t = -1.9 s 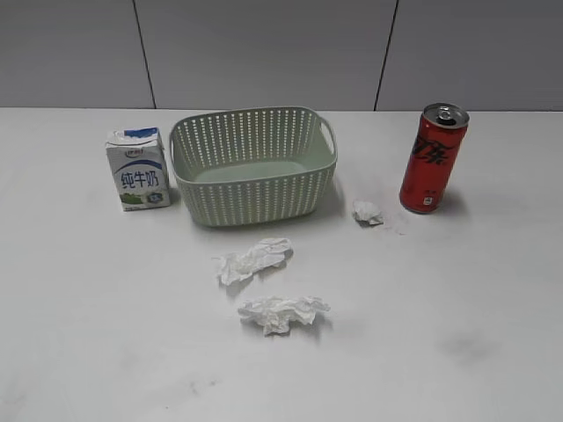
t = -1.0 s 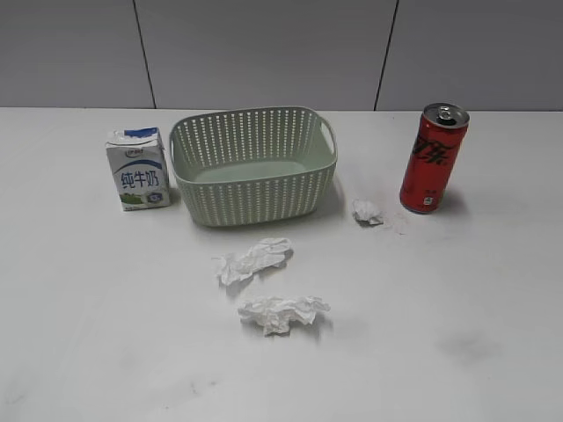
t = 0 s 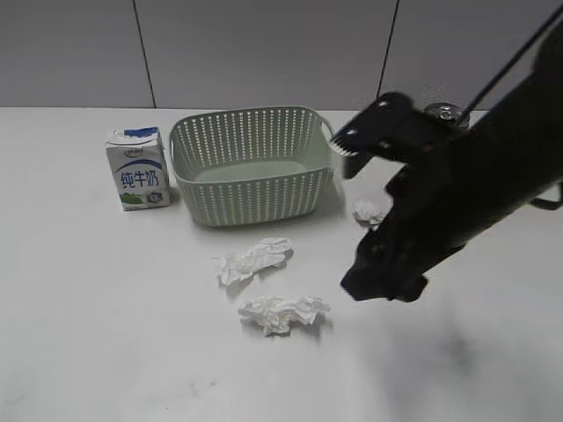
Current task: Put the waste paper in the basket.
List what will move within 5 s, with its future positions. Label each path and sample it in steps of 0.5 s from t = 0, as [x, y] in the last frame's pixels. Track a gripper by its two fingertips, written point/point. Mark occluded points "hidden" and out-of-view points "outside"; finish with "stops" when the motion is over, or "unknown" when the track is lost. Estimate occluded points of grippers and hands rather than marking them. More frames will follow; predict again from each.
large crumpled white tissue: [283, 314] [281, 314] [279, 301] [223, 164] [235, 105] [259, 145] [262, 171] hidden hidden hidden [257, 164]
long crumpled white tissue: [252, 261] [252, 261] [252, 261] [252, 261] [252, 261] [252, 261] [252, 263] [250, 266] [249, 269] [234, 239] [230, 132]
robot's right gripper: [357, 283]/[386, 242] [277, 315]/[300, 271] [290, 318]/[298, 299] [235, 205]/[235, 205] [246, 97]/[247, 97] [246, 143]/[282, 123] [264, 274]/[279, 236] [246, 277]/[256, 237] [238, 286]/[248, 249] [236, 264]/[236, 262] [209, 143]/[210, 142]

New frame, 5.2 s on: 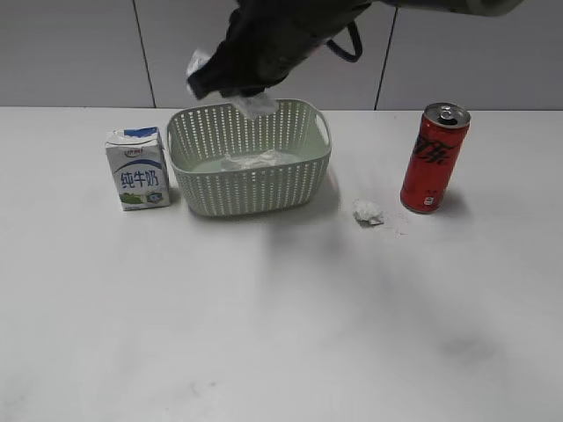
long crumpled white tissue: [232, 86] [240, 126] [246, 160] [246, 160] [246, 160] [246, 160] [246, 160] [246, 160] [246, 159] [244, 155] [244, 155]
small white paper wad: [368, 213] [368, 213] [368, 213] [368, 213] [368, 212] [372, 210] [376, 208] [340, 147] [281, 79] [238, 163] [238, 163]
robot's right gripper: [224, 91]/[225, 90] [241, 116]/[261, 109] [256, 132]/[293, 111] [329, 207]/[359, 175] [350, 201]/[384, 180] [341, 221]/[371, 205] [360, 223]/[362, 222] [340, 110]/[340, 110] [275, 69]/[279, 68] [251, 108]/[293, 97] [380, 76]/[423, 67]

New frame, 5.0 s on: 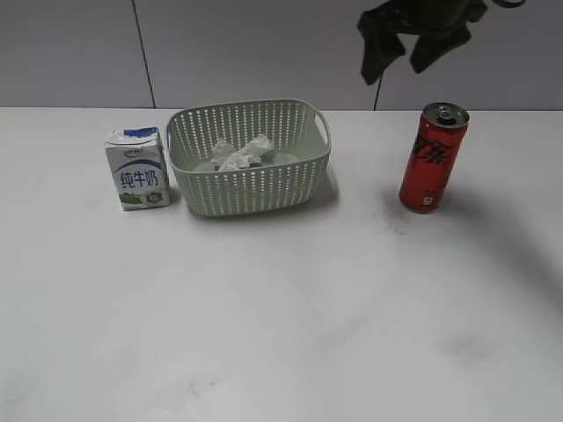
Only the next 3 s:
robot's right gripper: [369, 76]/[411, 68] [506, 66]/[556, 60] outside outside outside outside outside

